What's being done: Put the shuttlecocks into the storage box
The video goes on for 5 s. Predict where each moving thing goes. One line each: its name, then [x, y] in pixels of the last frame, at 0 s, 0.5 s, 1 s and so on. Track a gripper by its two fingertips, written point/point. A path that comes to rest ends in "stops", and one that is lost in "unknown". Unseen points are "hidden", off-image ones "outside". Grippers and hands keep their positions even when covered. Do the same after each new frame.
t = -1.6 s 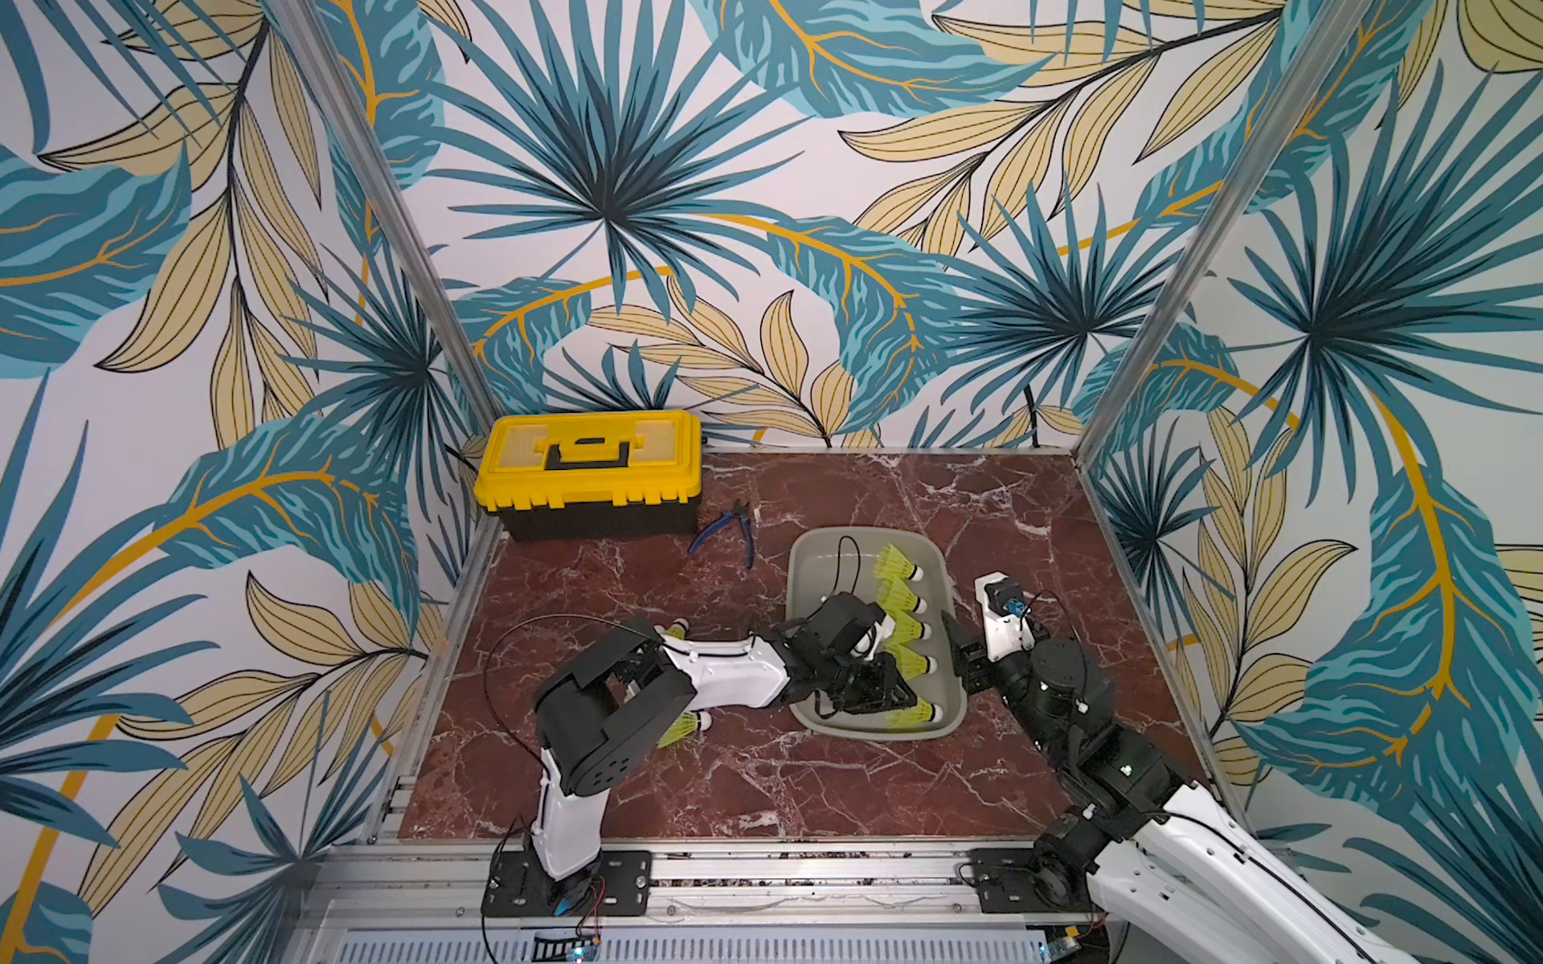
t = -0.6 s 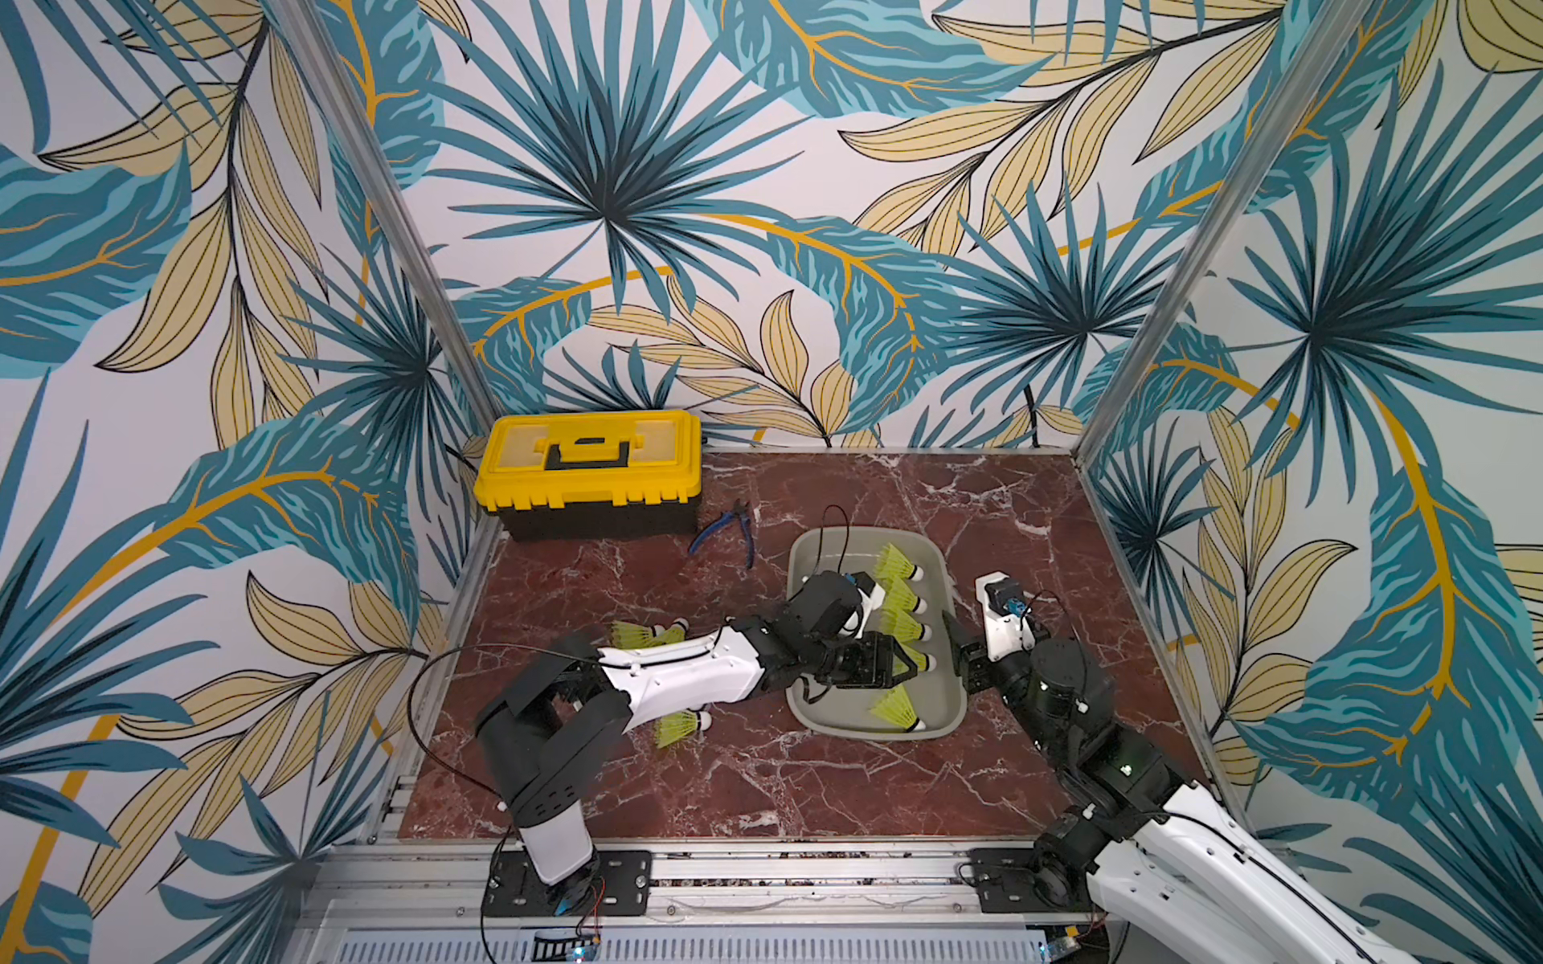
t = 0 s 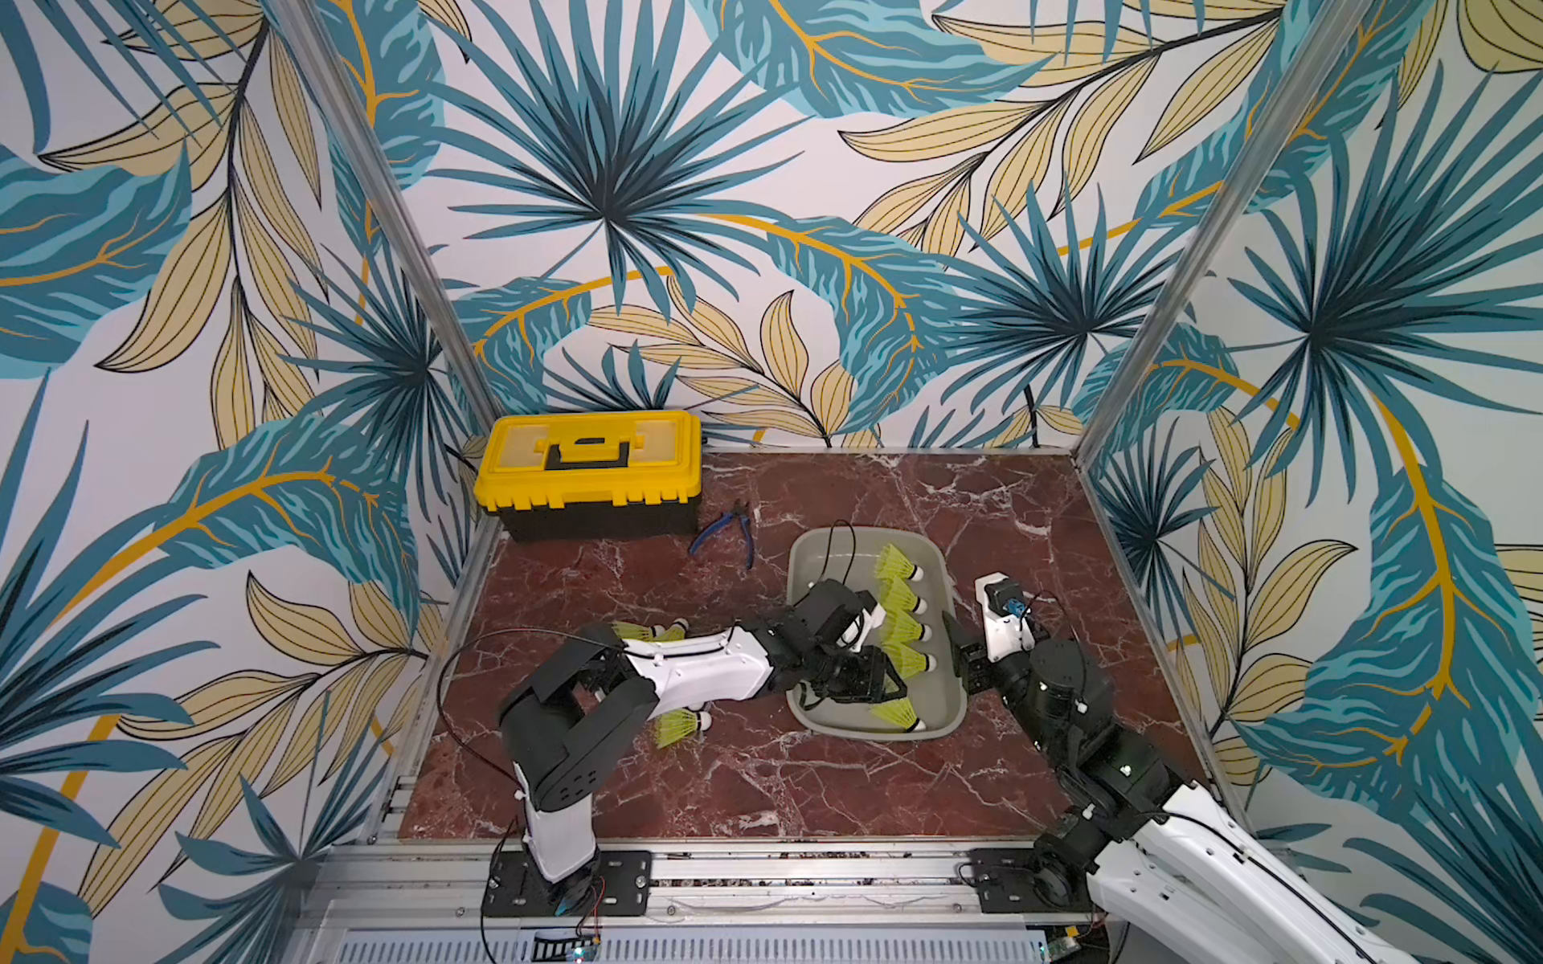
yellow shuttlecock: [670, 639] [670, 639] [670, 639] hidden hidden hidden hidden hidden [670, 638] [680, 631] [716, 605]
left gripper: [907, 689]/[899, 699] [909, 692]/[901, 702] [912, 695]/[903, 704] [881, 655]/[874, 666] [775, 625]/[774, 640] [685, 623]/[688, 640] [685, 619]/[690, 636] [677, 624]/[686, 641] [671, 630]/[682, 646] [682, 630]/[688, 640] [714, 599]/[717, 611]
right gripper: [945, 617]/[957, 615] [945, 617]/[957, 615] [945, 617]/[957, 615] [945, 617]/[957, 615] [944, 619]/[956, 617] [942, 622]/[954, 620] [940, 624]/[952, 622] [939, 625]/[951, 623] [938, 627]/[950, 624] [931, 627]/[943, 625] [897, 631]/[911, 628]

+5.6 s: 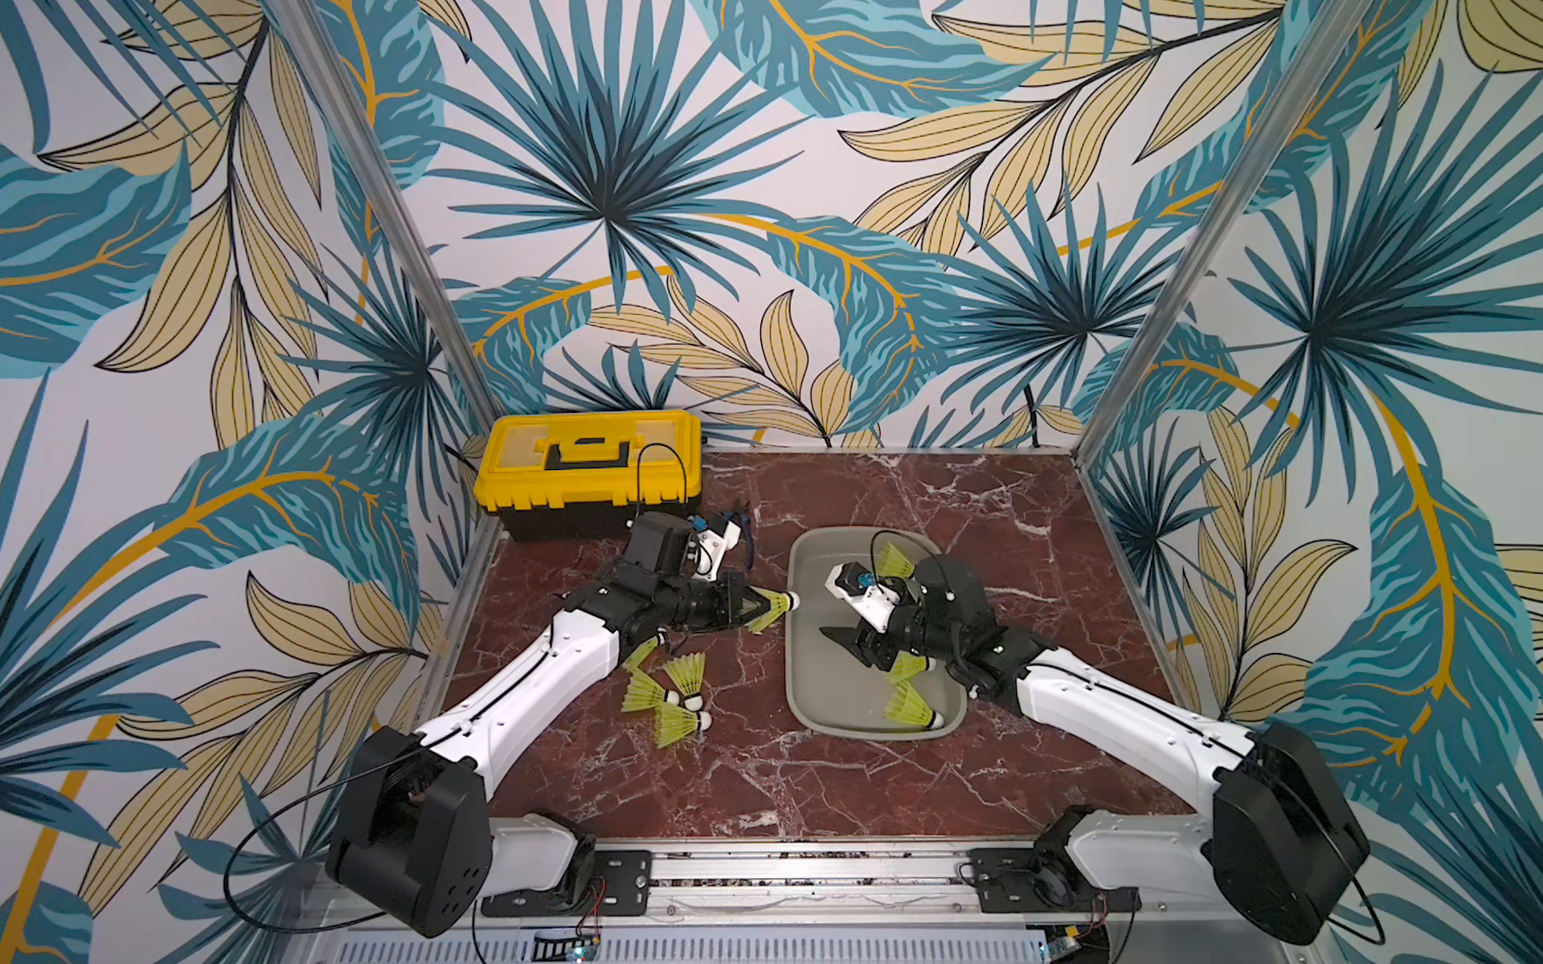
yellow shuttlecock: [769, 607] [779, 617] [780, 612] [781, 607] [785, 601] [810, 585] [834, 571] stops
left gripper: [767, 600]/[767, 610] [776, 607]/[776, 617] [784, 604]/[784, 615] [787, 599]/[787, 609] [790, 591]/[789, 601] [812, 575]/[810, 585] [834, 561]/[832, 571] stops
right gripper: [820, 631]/[834, 627] [801, 631]/[813, 622] [796, 627]/[808, 611] [795, 624]/[807, 604] [807, 627]/[821, 614] [855, 619]/[870, 615] [904, 617]/[919, 612] stops

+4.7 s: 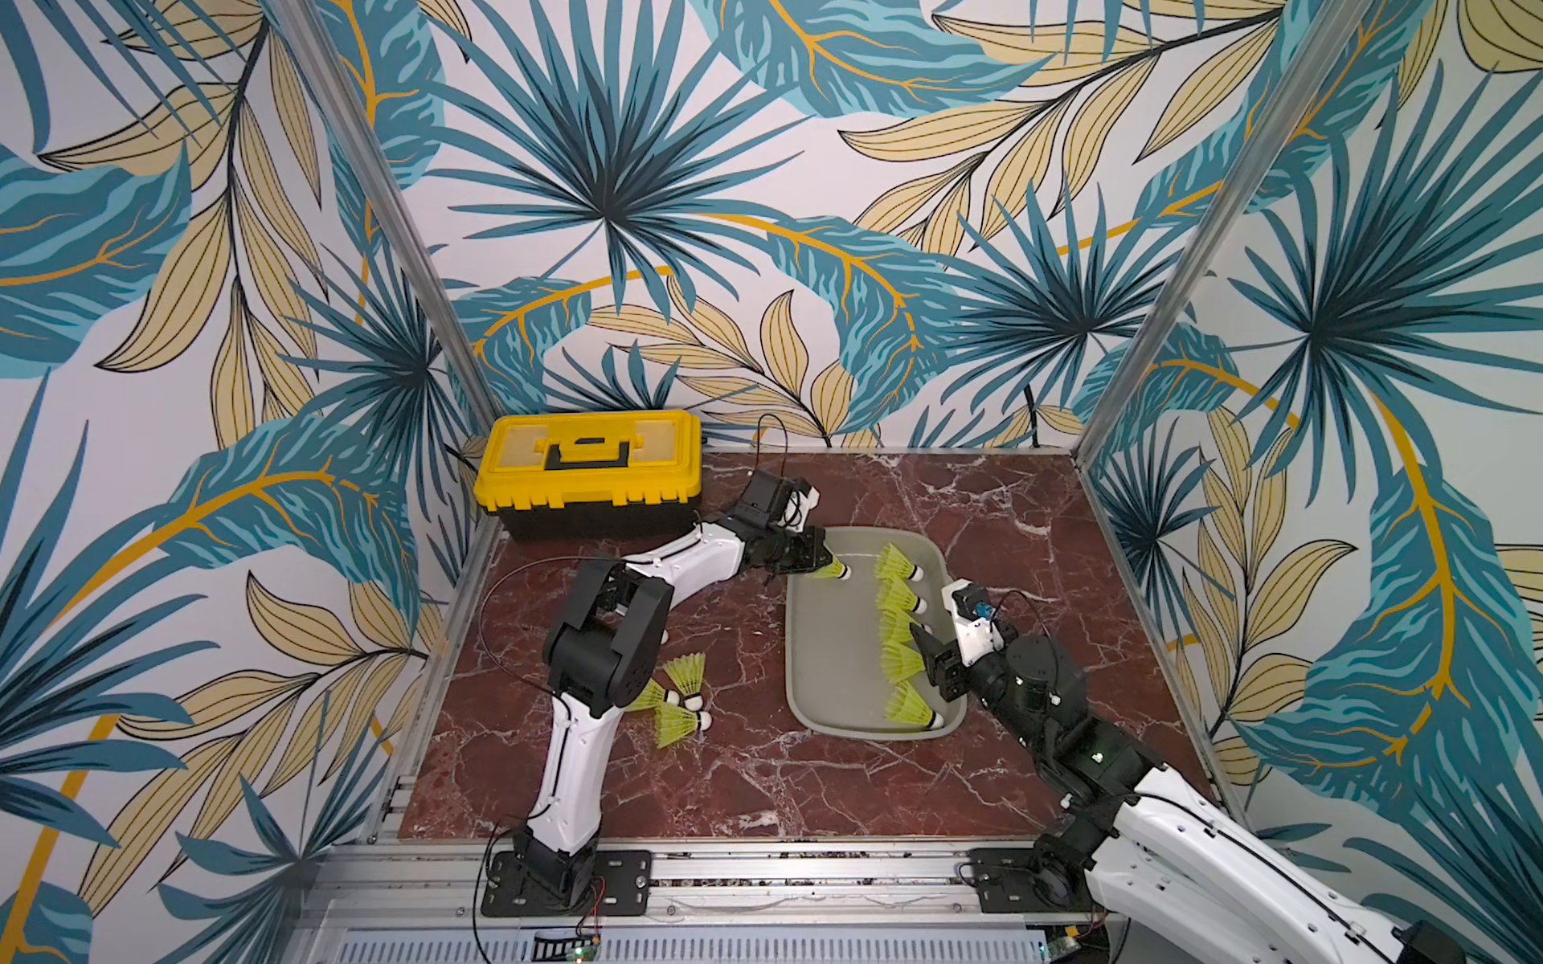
left gripper: [832, 557]/[829, 566] [834, 559]/[829, 569] [837, 559]/[832, 568] [836, 556]/[831, 566] [827, 549]/[823, 559] [793, 530]/[790, 544] [740, 576]/[739, 594] [702, 642]/[697, 660] [698, 674]/[681, 690] [699, 679]/[682, 691] [705, 653]/[696, 663]

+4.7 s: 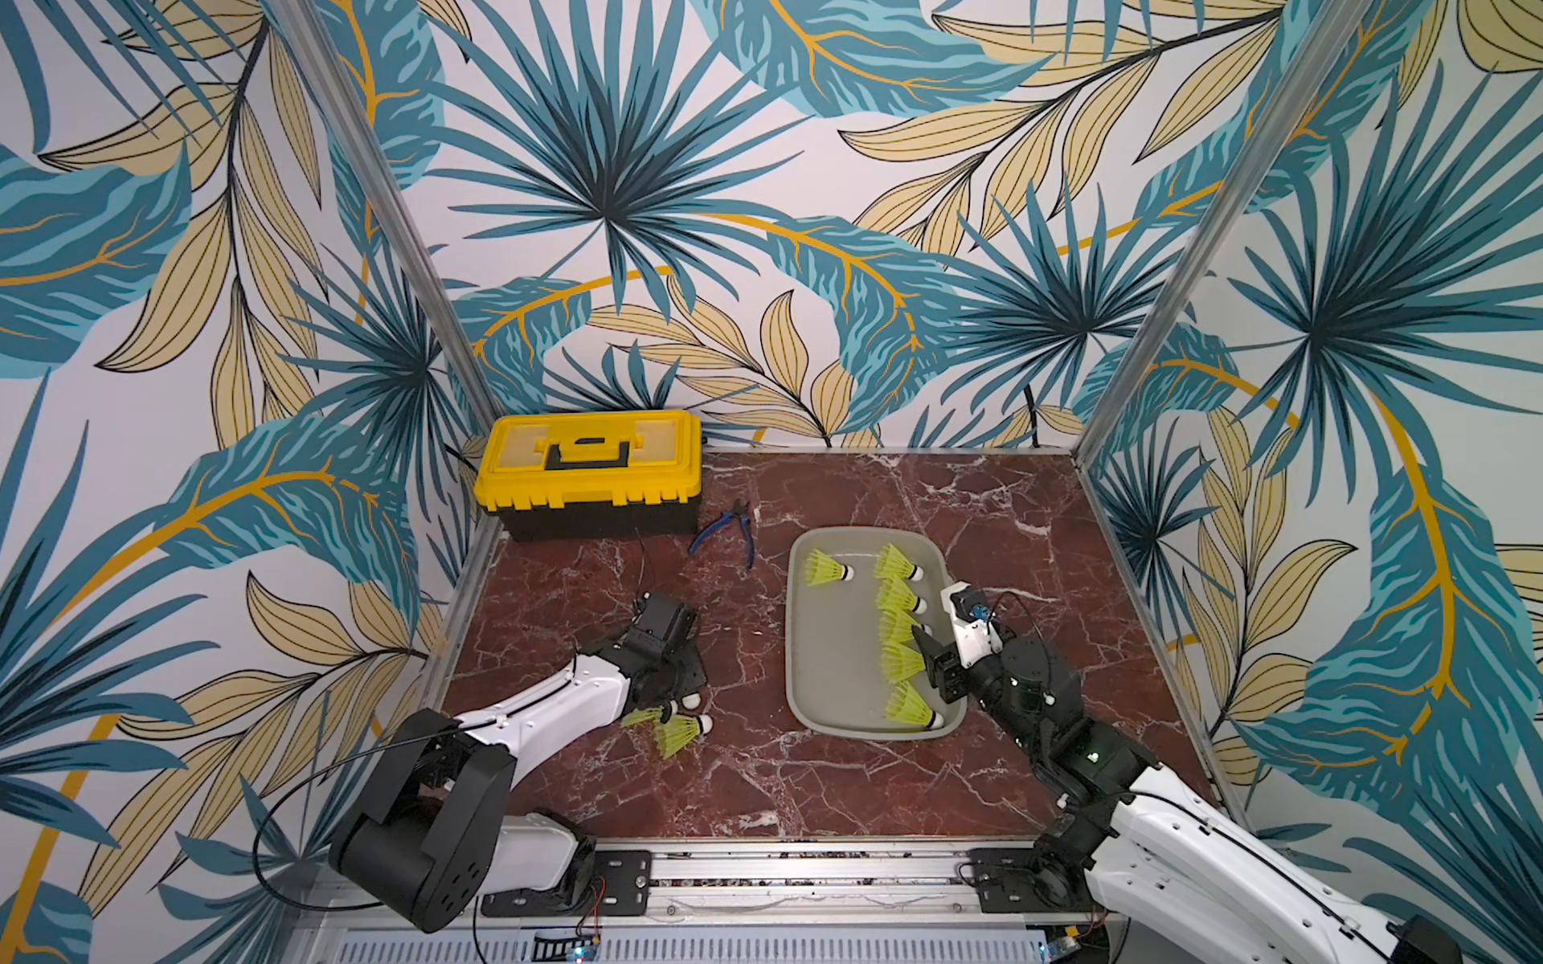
yellow shuttlecock: [685, 680] [703, 638] [721, 598] [728, 585] [731, 580] [731, 578] [732, 576] [735, 573] [746, 574] [756, 594] [765, 614]
left gripper: [697, 682]/[685, 689] [710, 634]/[704, 645] [724, 588]/[723, 602] [734, 576]/[731, 590] [738, 573]/[736, 585] [739, 570]/[736, 583] [739, 567]/[737, 580] [740, 565]/[738, 580] [741, 573]/[739, 595] [751, 588]/[747, 607] [760, 604]/[756, 619]
right gripper: [911, 629]/[926, 624] [875, 629]/[890, 624] [833, 631]/[852, 620] [773, 632]/[798, 611] [726, 628]/[750, 609] [727, 622]/[748, 603] [727, 615]/[746, 598] [729, 608]/[745, 593] [738, 602]/[750, 595] [755, 618]/[766, 608] [772, 635]/[782, 621]

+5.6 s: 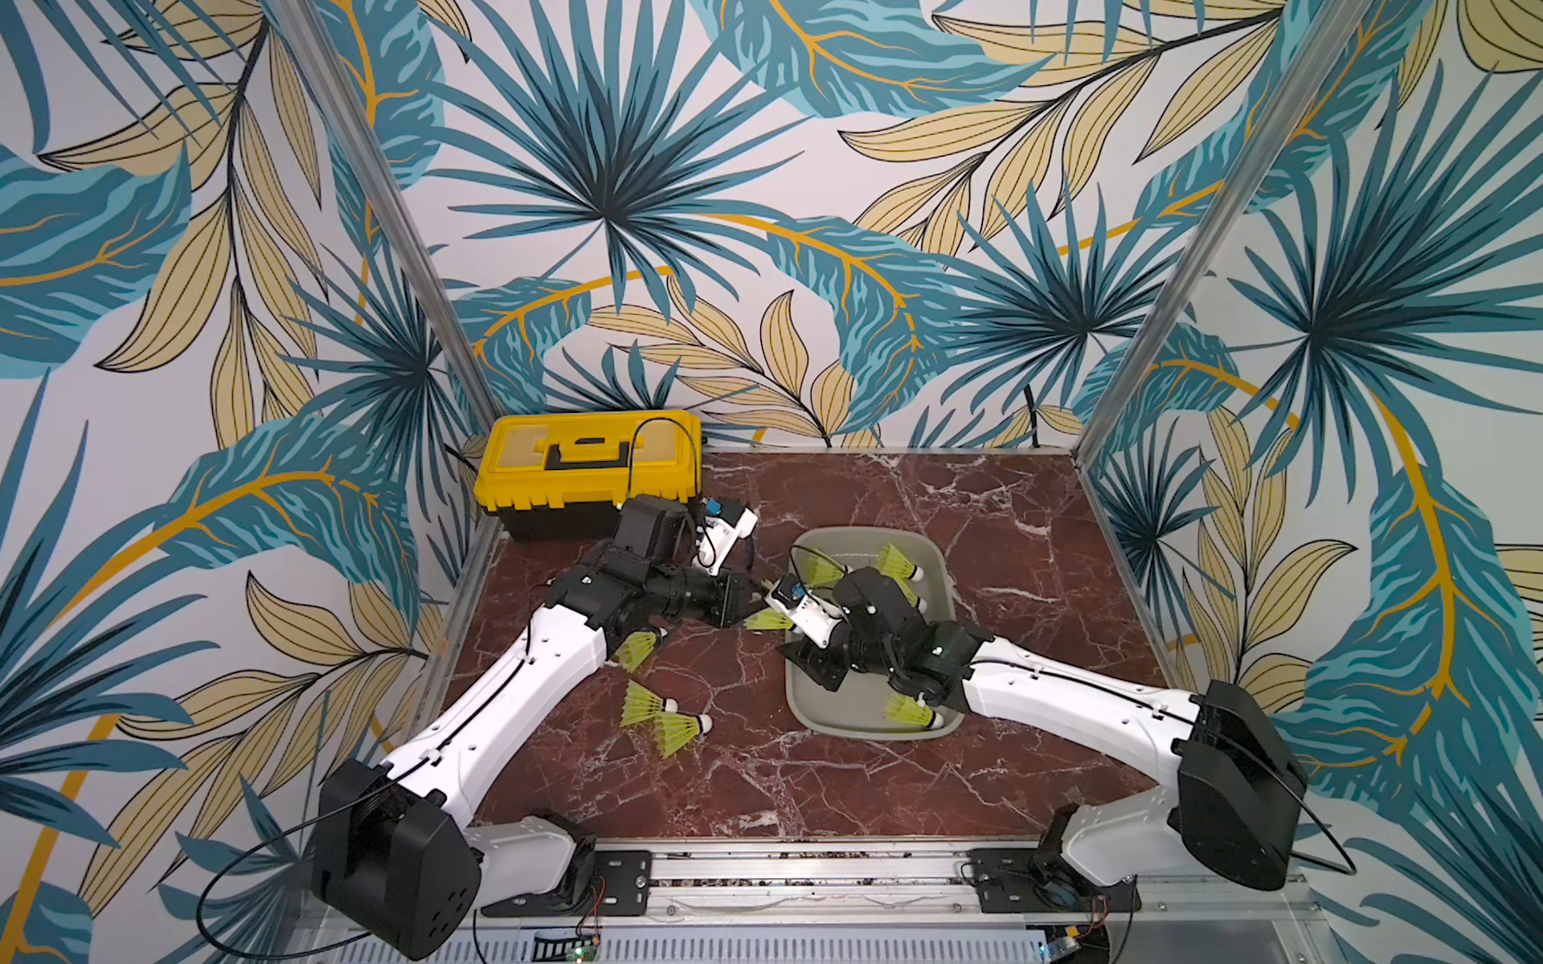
yellow shuttlecock: [771, 615] [798, 574] [822, 593] stops
left gripper: [769, 598]/[764, 612] [797, 558]/[792, 572] [826, 578]/[821, 591] [838, 591]/[833, 602] [841, 588]/[837, 598] [839, 588]/[834, 598] [834, 583]/[829, 593] [829, 583]/[825, 595] [829, 585]/[825, 595] [813, 578]/[809, 590] [787, 566]/[782, 581]
right gripper: [781, 648]/[791, 627] [837, 636]/[851, 629] [880, 626]/[896, 621] [889, 628]/[904, 623] stops

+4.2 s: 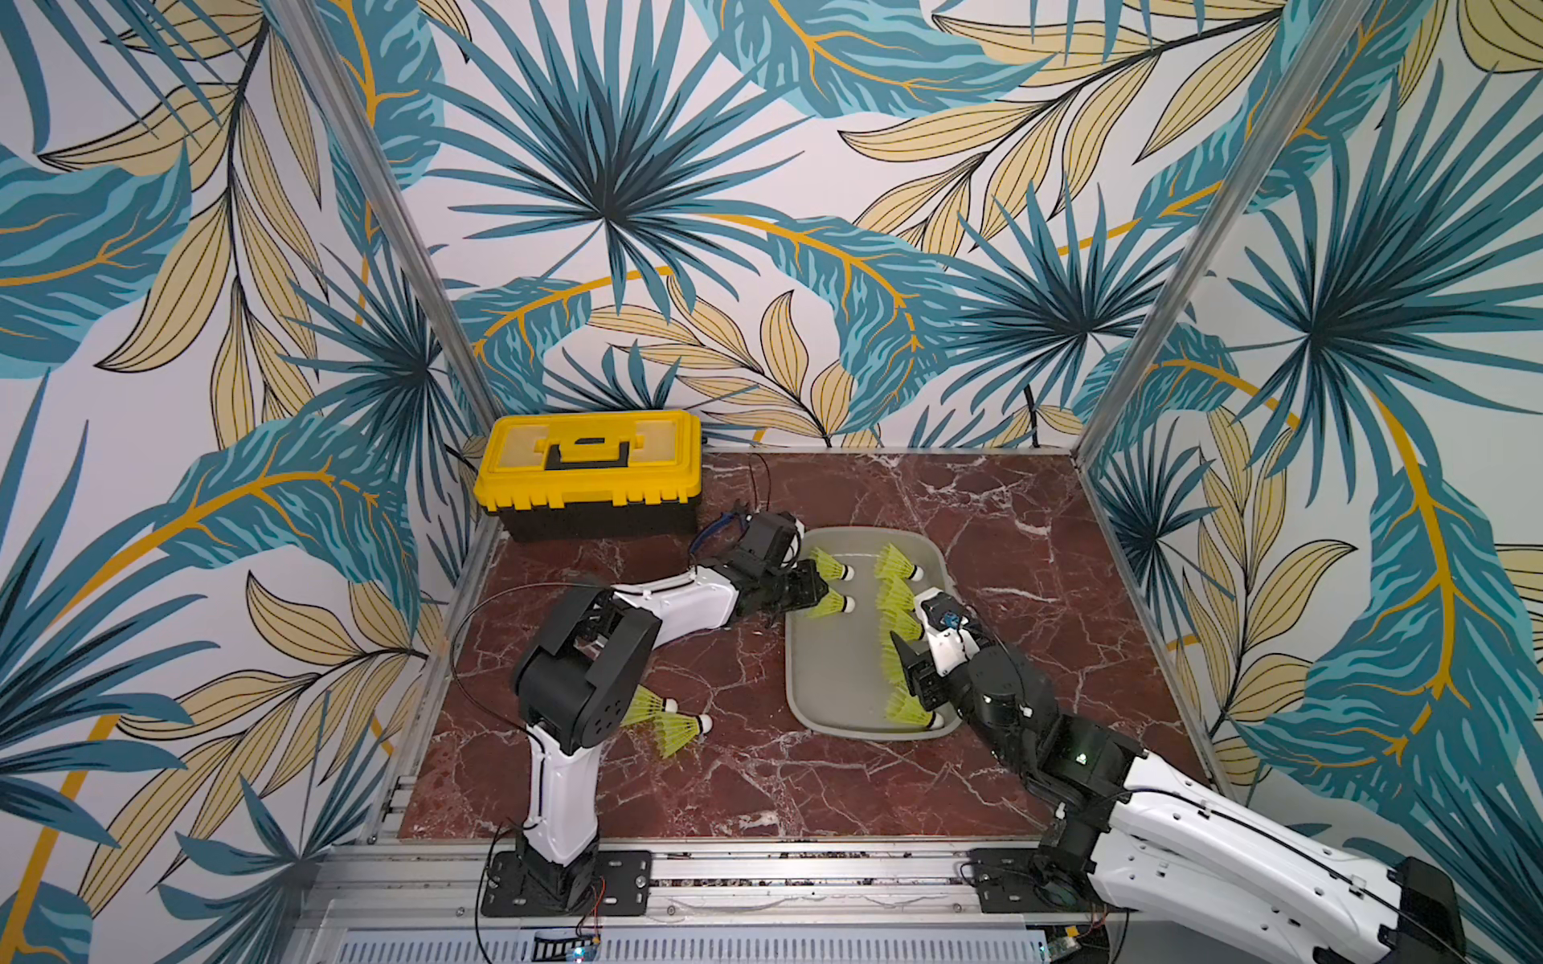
yellow shuttlecock: hidden hidden hidden [636, 648] [636, 648] [636, 648] [637, 647] [639, 646] [675, 607] [723, 585] [762, 593]
left gripper: [829, 586]/[825, 595] [803, 574]/[798, 587] [776, 562]/[771, 578] [743, 559]/[739, 578] [682, 594]/[685, 615] [636, 623]/[643, 643] [640, 626]/[647, 645] [641, 629]/[649, 648] [675, 599]/[677, 610] [718, 576]/[717, 588] [757, 581]/[755, 593]
right gripper: [890, 634]/[904, 627] [891, 633]/[905, 627] [893, 632]/[906, 627] [894, 631]/[907, 627] [893, 631]/[907, 627] [891, 631]/[906, 627] [890, 631]/[904, 627] [890, 631]/[904, 627] [855, 637]/[871, 632] [814, 638]/[830, 632] [781, 634]/[796, 624]

